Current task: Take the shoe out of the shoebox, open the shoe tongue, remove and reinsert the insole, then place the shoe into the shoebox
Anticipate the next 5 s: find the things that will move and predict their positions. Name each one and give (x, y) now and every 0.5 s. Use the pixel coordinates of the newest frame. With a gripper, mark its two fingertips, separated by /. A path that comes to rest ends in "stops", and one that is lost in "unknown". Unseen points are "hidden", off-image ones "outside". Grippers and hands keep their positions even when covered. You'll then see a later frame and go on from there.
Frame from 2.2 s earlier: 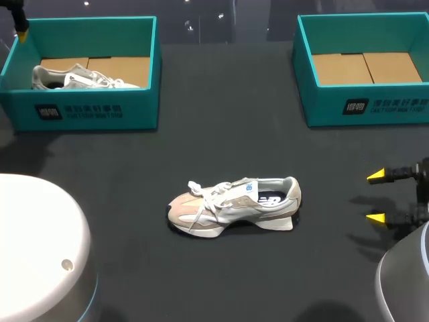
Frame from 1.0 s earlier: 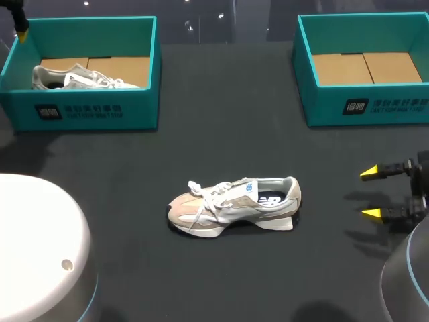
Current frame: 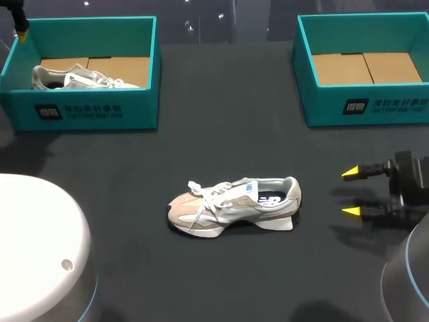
robot's right gripper: (344, 213)/(344, 181) (329, 212)/(328, 182) (315, 214)/(315, 184) (302, 217)/(301, 187) (291, 218)/(290, 187) (285, 219)/(285, 188) (279, 220)/(278, 188) (274, 221)/(272, 189) (271, 219)/(270, 192) stops

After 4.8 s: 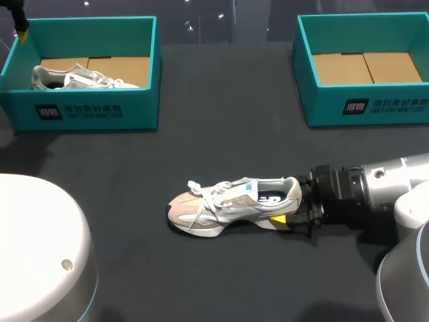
robot's left gripper: (20, 41)/outside (20, 41)/outside (20, 41)/outside (31, 41)/outside (62, 60)/(31, 82) (94, 88)/(78, 112) (120, 104)/(116, 129) (125, 113)/(121, 140) (127, 119)/(127, 145) (132, 143)/(151, 166) (162, 161)/(192, 176)

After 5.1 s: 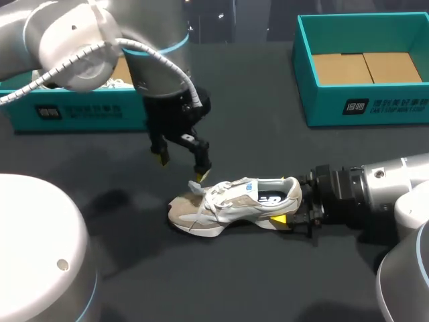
robot's left gripper: (168, 165)/(200, 179) (197, 171)/(235, 178) (223, 174)/(263, 178) (227, 173)/(266, 177) (219, 175)/(259, 179) (228, 176)/(266, 181) (231, 180)/(267, 187) (230, 185)/(260, 193) (227, 188)/(254, 198) (231, 187)/(247, 194) (237, 187)/(246, 191)

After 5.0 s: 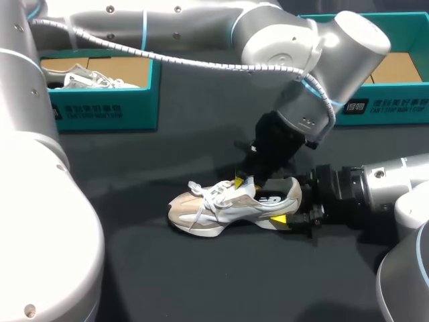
robot's left gripper: (237, 187)/(246, 191) (238, 185)/(239, 185) (225, 180)/(226, 181) (201, 183)/(203, 183) (186, 190)/(188, 190) (171, 196)/(179, 199) (163, 189)/(179, 194) (178, 158)/(196, 163) (211, 143)/(228, 152) (239, 135)/(247, 147) (253, 153)/(253, 153)

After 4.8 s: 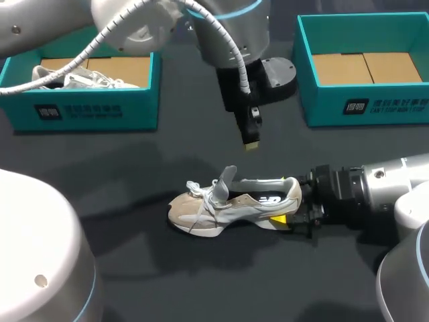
robot's left gripper: (250, 143)/(252, 148) (257, 162)/(257, 162) (260, 165)/(261, 165) (267, 186)/(267, 186) (263, 197)/(263, 197) (257, 205)/(257, 205) (246, 213)/(246, 213) (242, 213)/(242, 218) (247, 209)/(247, 221) (245, 205)/(246, 212) (246, 205)/(246, 207)

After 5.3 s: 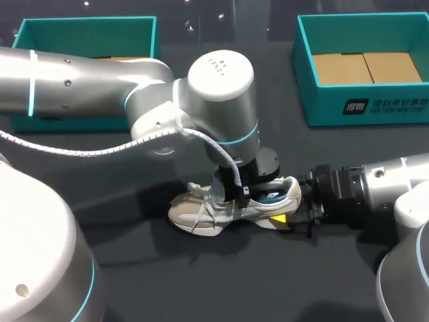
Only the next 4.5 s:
black and blue insole: (239, 202) (238, 199) (237, 195) (237, 193) (241, 191) (248, 190) (255, 189) (259, 189) stops
robot's left gripper: (243, 203)/(244, 204) (240, 198)/(241, 199) (239, 194)/(239, 195) (235, 190)/(235, 191) (243, 186)/(243, 187) (261, 182)/(261, 182) (266, 175)/(271, 186) (267, 176)/(274, 193) (271, 177)/(278, 193) (276, 176)/(282, 190)

